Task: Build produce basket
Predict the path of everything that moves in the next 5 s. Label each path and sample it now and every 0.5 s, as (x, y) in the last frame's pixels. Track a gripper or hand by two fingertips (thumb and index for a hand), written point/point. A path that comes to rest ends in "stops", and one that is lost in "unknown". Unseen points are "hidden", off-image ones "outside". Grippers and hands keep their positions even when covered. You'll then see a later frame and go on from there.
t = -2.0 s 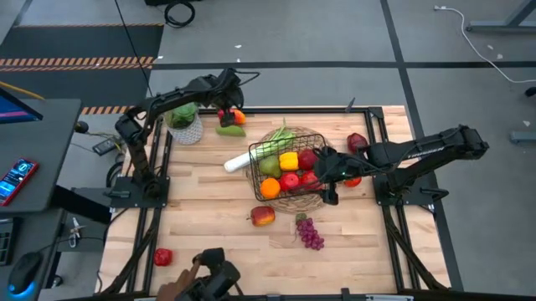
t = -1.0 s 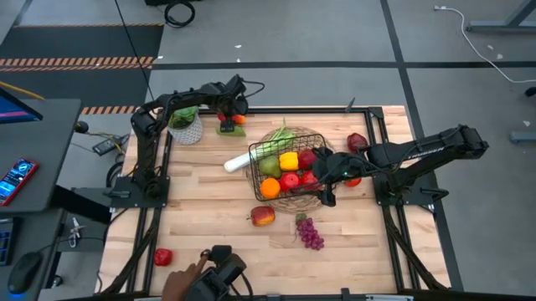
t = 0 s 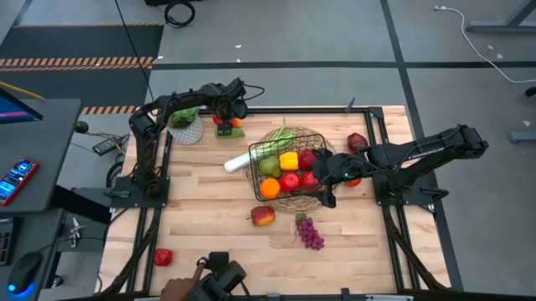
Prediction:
red-orange mango: (227, 120) (232, 122) (242, 137) (257, 161) (268, 172) (274, 177) (283, 172) (277, 173) (272, 173) (278, 167) (287, 162)
robot's left gripper: (228, 114)/(229, 127) (227, 111)/(228, 124) (243, 128)/(243, 144) (261, 161)/(252, 176) (273, 176)/(261, 177) (277, 187)/(264, 179) (285, 166)/(277, 177) (281, 169)/(270, 185) (274, 165)/(265, 174) (278, 160)/(271, 170) (284, 157)/(285, 170)
robot's right gripper: (305, 195)/(304, 172) (304, 195)/(304, 172) (305, 196)/(304, 173) (306, 196)/(304, 173) (308, 195)/(305, 171) (310, 195)/(306, 171) (310, 194)/(307, 170) (309, 193)/(307, 169) (309, 193)/(307, 169) (309, 193)/(307, 169) (318, 181)/(318, 156)

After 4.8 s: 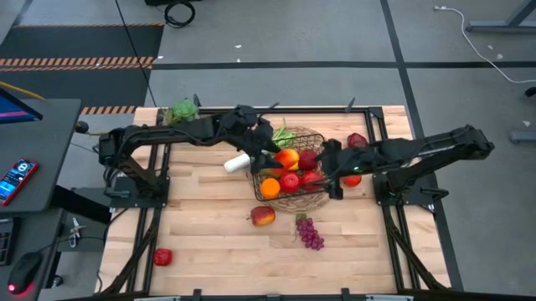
red-orange mango: (285, 161) (291, 164) (285, 164) (283, 166) (281, 171) stops
green cucumber: hidden hidden hidden hidden hidden (229, 133) (229, 133) (229, 133) (230, 133) (237, 127) (246, 119)
human hand: outside outside outside outside outside outside (191, 299)/(190, 291) (199, 299)/(198, 283) (201, 299)/(199, 282) outside outside
robot's left gripper: (282, 154)/(282, 166) (289, 156)/(290, 170) (281, 156)/(284, 170) (280, 157)/(283, 171) (279, 150)/(280, 170) (242, 120)/(246, 139) (226, 123)/(232, 140) (230, 124)/(234, 141) (228, 130)/(230, 144) (226, 133)/(227, 139) (240, 115)/(242, 122)
robot's right gripper: (312, 185)/(312, 161) (324, 178)/(324, 153) (324, 179)/(324, 154) (323, 179)/(323, 155) (322, 180)/(322, 155) (321, 178)/(320, 153) stops

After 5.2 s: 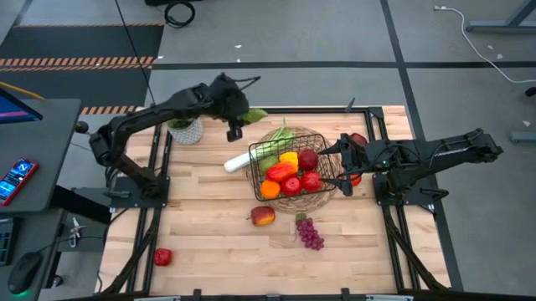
green cucumber: (250, 116) (262, 157) (270, 180) (272, 178) (275, 176) (265, 163) (272, 163) (282, 154) (282, 155) (282, 155) (278, 152)
robot's left gripper: (249, 117)/(250, 125) (271, 153)/(267, 162) (274, 173)/(268, 173) (281, 170)/(275, 169) (280, 164)/(274, 170) (272, 165)/(265, 173) (276, 161)/(272, 169) (279, 155)/(279, 162) (279, 156)/(278, 164) (278, 152)/(279, 163) (273, 147)/(275, 163)

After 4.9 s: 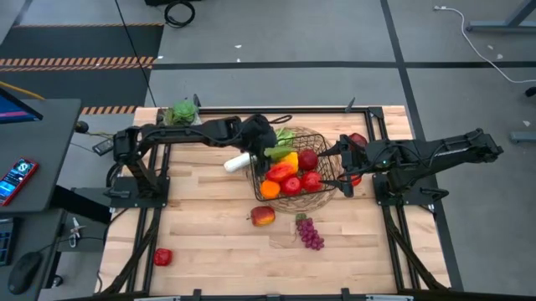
robot's left gripper: (273, 147)/(276, 162) (272, 168)/(267, 186) (267, 201)/(263, 221) (239, 218)/(239, 237) (239, 224)/(243, 241) (245, 216)/(249, 230) (248, 216)/(250, 223) (251, 218)/(252, 222) (251, 220)/(251, 221) (250, 222)/(251, 226) (251, 222)/(252, 227)
robot's right gripper: (318, 181)/(317, 156) (318, 181)/(317, 156) (318, 181)/(317, 155) (317, 180)/(316, 154) (316, 180)/(315, 154) (318, 185)/(315, 160) (317, 190)/(313, 165) stops

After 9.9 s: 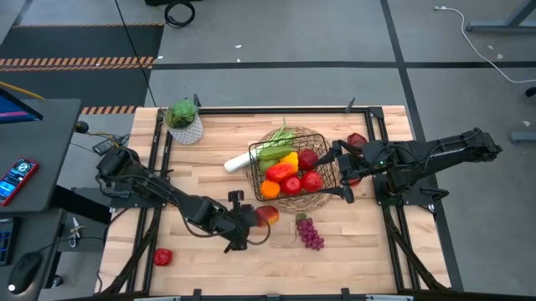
dark red and yellow mango: (266, 216) (267, 209) (267, 201) (281, 197) (294, 188) (294, 179) (288, 175) (280, 185) stops
robot's left gripper: (254, 219)/(254, 219) (254, 207)/(253, 208) (259, 188)/(259, 188) (276, 186)/(276, 186) (287, 172)/(287, 173) (281, 173)/(281, 173) (273, 174)/(274, 175) (269, 180)/(270, 184) (250, 195)/(251, 206) (198, 243)/(202, 253) (172, 254)/(179, 274)

